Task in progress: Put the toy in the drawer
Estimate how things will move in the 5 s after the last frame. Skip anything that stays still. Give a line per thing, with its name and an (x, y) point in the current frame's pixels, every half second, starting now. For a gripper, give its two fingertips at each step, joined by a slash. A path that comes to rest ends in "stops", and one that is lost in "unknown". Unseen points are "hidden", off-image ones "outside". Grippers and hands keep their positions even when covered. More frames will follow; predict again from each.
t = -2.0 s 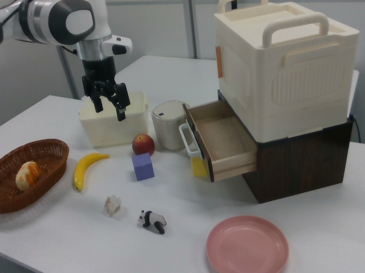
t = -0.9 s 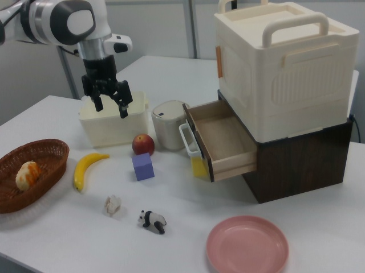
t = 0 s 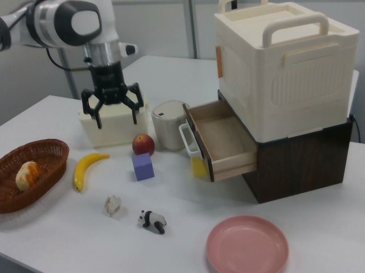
gripper: (136, 124)/(104, 129) (134, 150)/(103, 161) (150, 165)/(121, 180) (162, 186)/(137, 201) (162, 190)/(138, 204) (165, 195)/(140, 209) (164, 203)/(135, 215) (170, 214)/(142, 228) (170, 217)/(145, 230) (171, 218)/(145, 231) (173, 210)/(148, 223)

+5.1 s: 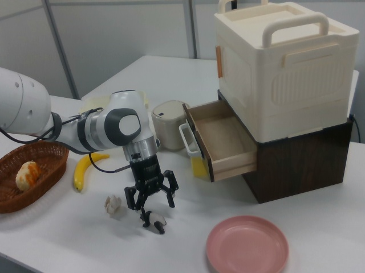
toy panda: (152, 221) (153, 220) (154, 220) (155, 220) (156, 220) (160, 205) (164, 185) (170, 156) (177, 127) (186, 122) (197, 128)
gripper: (173, 209)/(148, 222) (172, 209)/(146, 221) (170, 214)/(146, 225) (165, 219)/(154, 225) (165, 219)/(154, 225) (168, 213)/(157, 219) (169, 180)/(157, 185) (167, 143)/(155, 146) (183, 121)/(171, 122) (192, 120)/(181, 119) (213, 125)/(205, 123)

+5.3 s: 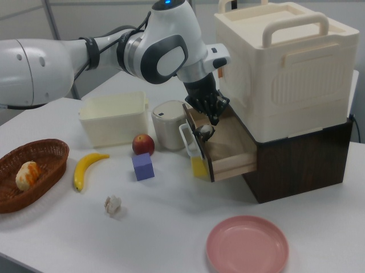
toy panda: (204, 133) (204, 133) (204, 132) (204, 132) (204, 132) (203, 128) (202, 122) (201, 116) (207, 118) (214, 122) (226, 134)
gripper: (218, 124)/(217, 124) (218, 125)/(215, 124) (224, 127)/(207, 123) (222, 137)/(202, 133) (218, 137)/(199, 133) (214, 135)/(202, 133) (214, 135)/(203, 133) (214, 123)/(203, 121) (215, 125)/(204, 123) (226, 127)/(215, 125) (236, 126)/(218, 122)

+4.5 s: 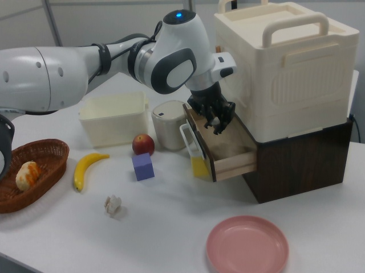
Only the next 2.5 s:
toy panda: (215, 122) (227, 136) (238, 148) (234, 148) stops
gripper: (226, 128)/(215, 125) (237, 126)/(217, 122) (222, 126)/(196, 120) (181, 103)/(160, 93) (143, 108)/(122, 103) (126, 118)/(102, 114)

